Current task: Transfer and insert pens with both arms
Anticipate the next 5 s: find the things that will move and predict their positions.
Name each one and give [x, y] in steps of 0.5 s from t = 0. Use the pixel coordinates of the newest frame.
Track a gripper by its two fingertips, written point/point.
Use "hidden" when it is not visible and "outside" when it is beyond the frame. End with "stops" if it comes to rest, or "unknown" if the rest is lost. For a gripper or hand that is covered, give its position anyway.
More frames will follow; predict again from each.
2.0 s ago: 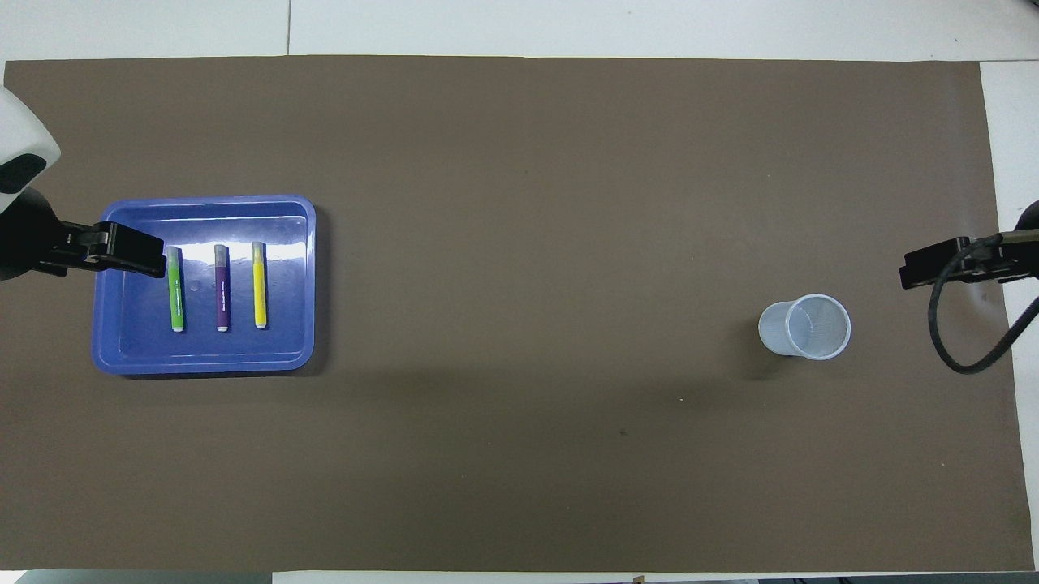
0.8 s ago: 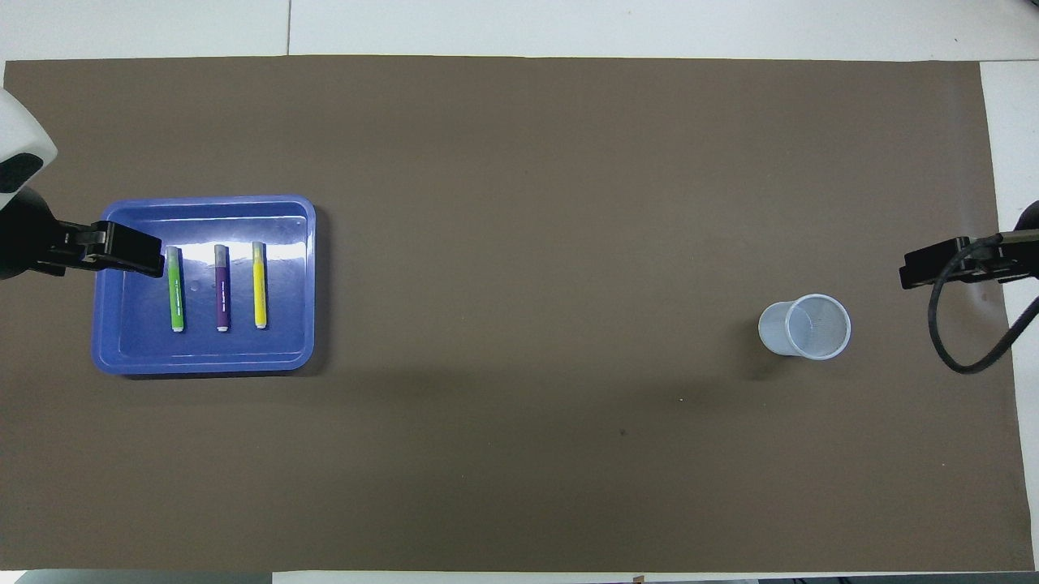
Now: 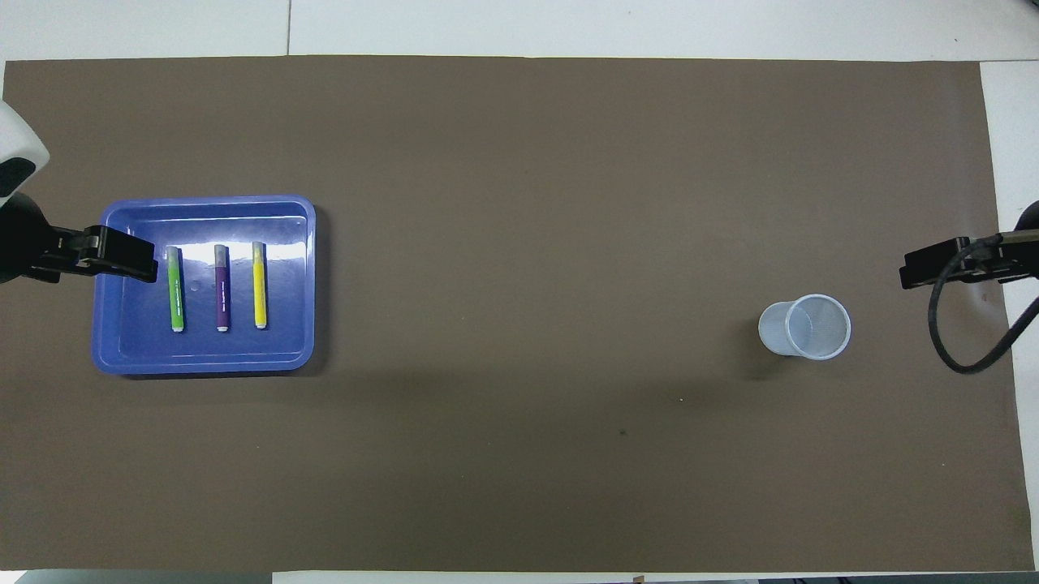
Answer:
robot's left gripper: [146, 269]/[54, 270] [154, 293]/[70, 297] [168, 303]/[97, 305] [176, 280]/[113, 279] [182, 276]/[126, 278] [189, 278]/[145, 281] [187, 279]/[157, 282] [174, 276]/[165, 276] [166, 272]/[166, 272] [183, 271]/[158, 274] [191, 270]/[151, 274]
robot's right gripper: [1002, 272]/[911, 278] [1002, 272]/[911, 278] [1002, 272]/[911, 278] [1002, 272]/[911, 278] [1002, 272]/[911, 278] [1000, 272]/[910, 278] [1000, 272]/[910, 278] [1005, 277]/[915, 281] [1008, 280]/[919, 282] [960, 313]/[883, 311] [906, 346]/[831, 354]

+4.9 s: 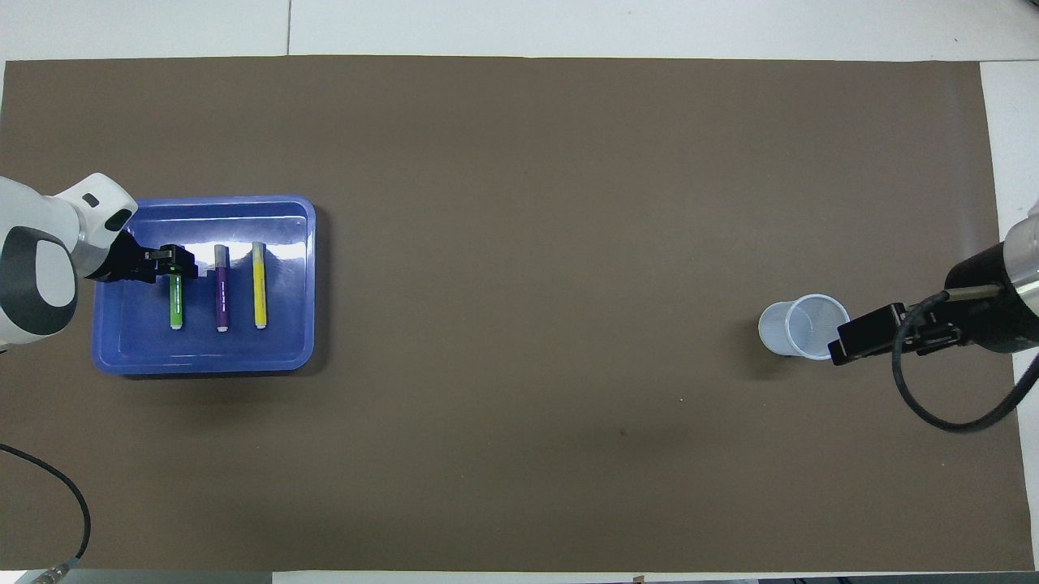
green pen: [175, 287] [179, 286] [174, 285] [197, 277] [318, 274] [448, 307] [499, 319] [518, 319] stops
robot's left gripper: [190, 269]/[150, 274] [179, 272]/[170, 273] [176, 271]/[166, 272] [194, 252]/[184, 256] [302, 255]/[295, 266] [425, 300]/[423, 313] [472, 317]/[473, 331] [497, 318]/[499, 332] stops
robot's right gripper: [915, 346]/[838, 354] [858, 351]/[793, 344] [790, 335]/[741, 289] [748, 315]/[710, 249] [658, 315]/[617, 250] [596, 322]/[555, 257] [585, 321]/[544, 256] [571, 332]/[523, 277] [565, 329]/[523, 284] [548, 317]/[528, 296] [547, 315]/[531, 298]

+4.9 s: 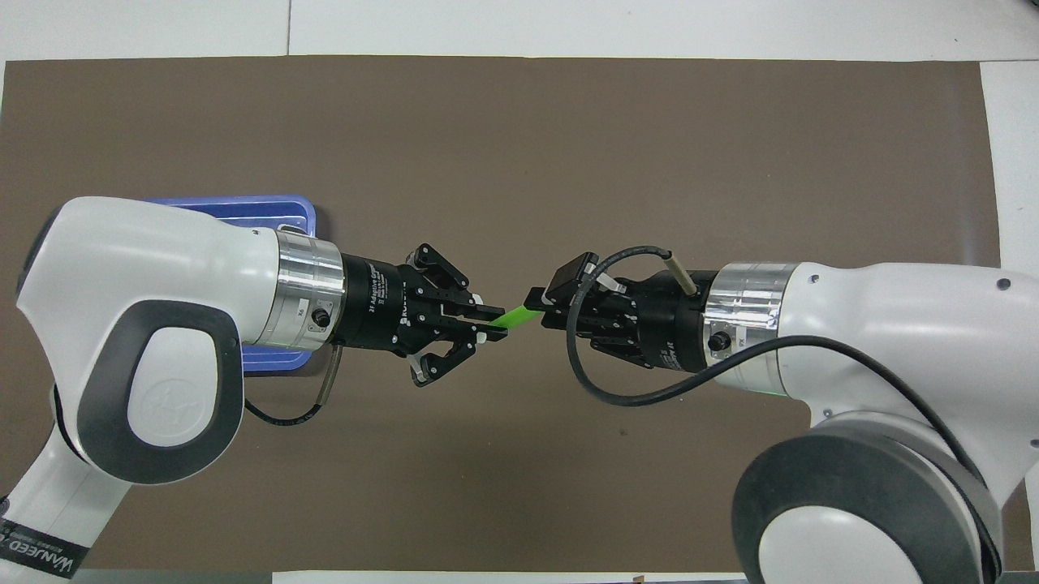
green pen: [518, 316] [518, 316] [516, 315] [518, 327] [687, 319] [803, 318] [818, 325] [817, 333] [810, 330] stops
robot's left gripper: [497, 314]/[498, 328] [498, 315]/[499, 329] [495, 311]/[497, 325] [493, 288]/[501, 346] [482, 271]/[494, 352] [433, 265]/[437, 344] [340, 267]/[313, 338] [260, 266]/[212, 315] [215, 250]/[160, 269] [228, 263]/[178, 261] [237, 266]/[197, 263]
robot's right gripper: [546, 314]/[532, 299] [549, 314]/[532, 296] [553, 307]/[543, 297] [564, 313]/[554, 305] [728, 295]/[714, 295] [827, 285]/[813, 292] [857, 300]/[844, 306] [833, 308]/[821, 313] [840, 320]/[826, 325] [861, 299]/[806, 318] [828, 270]/[776, 275]

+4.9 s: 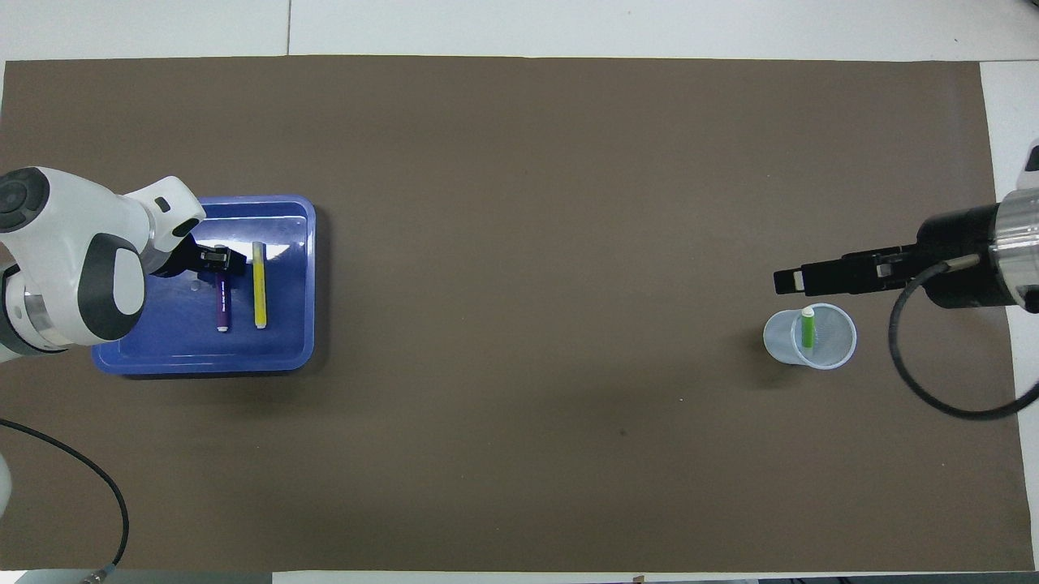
purple pen: [222, 289] [211, 289] [211, 290] [229, 287] [268, 284] [395, 287] [495, 303] [530, 315] stops
robot's left gripper: [239, 266]/[196, 263] [219, 262]/[209, 261] [220, 264]/[210, 263] [208, 256]/[197, 257] [260, 250]/[249, 257] [376, 268]/[370, 282] [478, 309]/[477, 324] [502, 322]/[503, 337] [511, 320]/[512, 336] stops
robot's right gripper: [837, 274]/[780, 283] [811, 292]/[766, 274] [775, 320]/[735, 278] [700, 318]/[652, 269] [654, 311]/[605, 259] [629, 314]/[579, 261] [613, 310]/[564, 254] [602, 317]/[550, 264] [589, 322]/[534, 280] [575, 314]/[541, 292] [566, 307]/[554, 299]

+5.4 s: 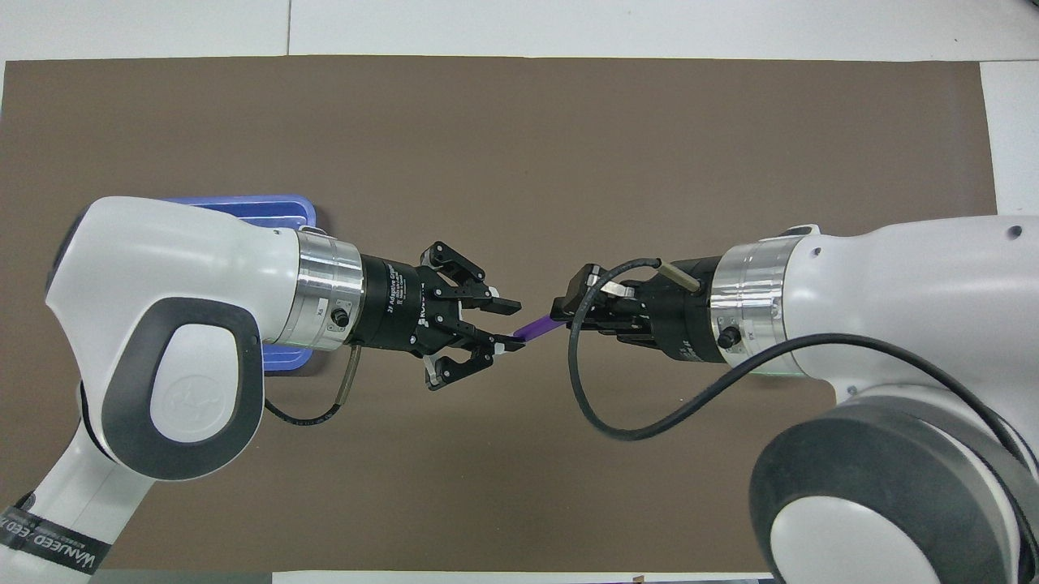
purple pen: [532, 331] [712, 319] [804, 308] [812, 308] [816, 311] [815, 329] [813, 354] [804, 343] stops
yellow pen: hidden hidden hidden hidden [260, 286] [260, 286] [260, 286] [259, 286] [254, 286] [258, 284] [354, 295]
robot's left gripper: [514, 309]/[517, 338] [482, 279]/[490, 360] [432, 282]/[420, 360] [337, 281]/[295, 342] [270, 272]/[212, 302] [269, 273]/[212, 275] [284, 276]/[230, 273] [271, 275]/[243, 272] [261, 271]/[252, 270] [259, 264]/[248, 265] [334, 266]/[325, 276]
robot's right gripper: [571, 317]/[558, 310] [745, 295]/[730, 296] [830, 286]/[816, 289] [847, 283]/[834, 286] [836, 291]/[823, 294] [851, 296]/[831, 300] [904, 288]/[842, 298] [891, 269]/[848, 271] [841, 295]/[802, 275] [779, 281]/[739, 241] [716, 286]/[671, 241]

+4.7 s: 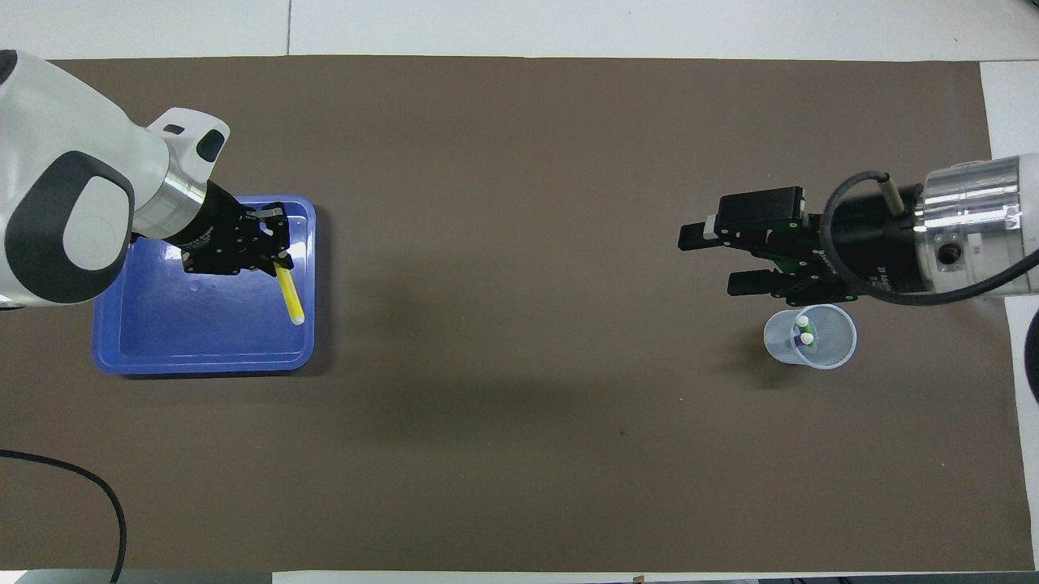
yellow pen: [286, 286] [412, 302] [531, 320] [565, 325] [574, 327] [575, 328] [575, 328] [570, 326] [565, 332] [744, 320] [856, 286]
robot's left gripper: [284, 261]/[274, 266] [393, 284]/[387, 297] [516, 315]/[515, 330] [540, 322]/[542, 337] [553, 326]/[555, 341] [555, 326]/[558, 341] [555, 326]/[557, 341] [552, 323]/[555, 338] [549, 310]/[557, 354] [505, 274]/[518, 357] [479, 246]/[495, 329]
robot's right gripper: [729, 283]/[684, 240] [708, 285]/[668, 233] [652, 293]/[611, 233] [632, 317]/[589, 262] [609, 335]/[565, 296] [601, 332]/[568, 304] [604, 326]/[576, 301] [597, 319]/[586, 310] [600, 322]/[590, 313] [792, 299]/[779, 297] [896, 265]/[885, 265]

